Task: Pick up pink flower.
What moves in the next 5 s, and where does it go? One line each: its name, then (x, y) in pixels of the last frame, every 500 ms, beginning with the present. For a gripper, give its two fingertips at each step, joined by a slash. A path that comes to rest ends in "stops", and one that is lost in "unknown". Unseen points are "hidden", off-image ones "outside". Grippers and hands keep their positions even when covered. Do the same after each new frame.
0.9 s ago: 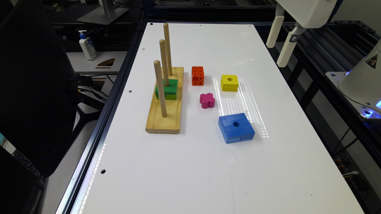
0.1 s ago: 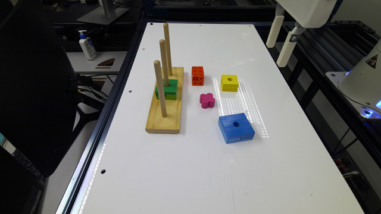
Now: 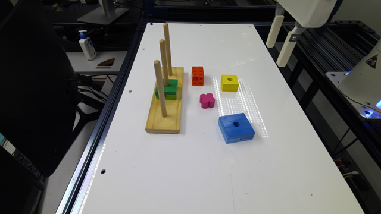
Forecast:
white robot gripper: (281, 65)/(270, 46) (278, 63)/(267, 44) (271, 61)/(261, 42) (260, 66)/(252, 46) (256, 66)/(247, 47) (248, 68)/(240, 48) (240, 70)/(233, 50) (232, 75)/(227, 54) (225, 80)/(220, 59) (219, 86)/(215, 65) (217, 92)/(214, 71)

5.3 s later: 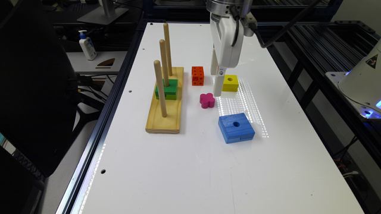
pink flower block: (207, 100) (207, 100) (207, 100) (207, 100) (207, 100) (207, 102) (207, 102) (206, 99) (207, 90) (209, 78) (211, 68)
white robot gripper: (217, 96)/(213, 74) (216, 102)/(213, 81) (213, 103)/(210, 82) (210, 107)/(207, 85) (208, 111)/(205, 90) (207, 112)/(206, 97) (207, 112)/(206, 99) (206, 109)/(206, 96) (207, 99)/(206, 86) (209, 88)/(208, 74) (210, 78)/(209, 64)

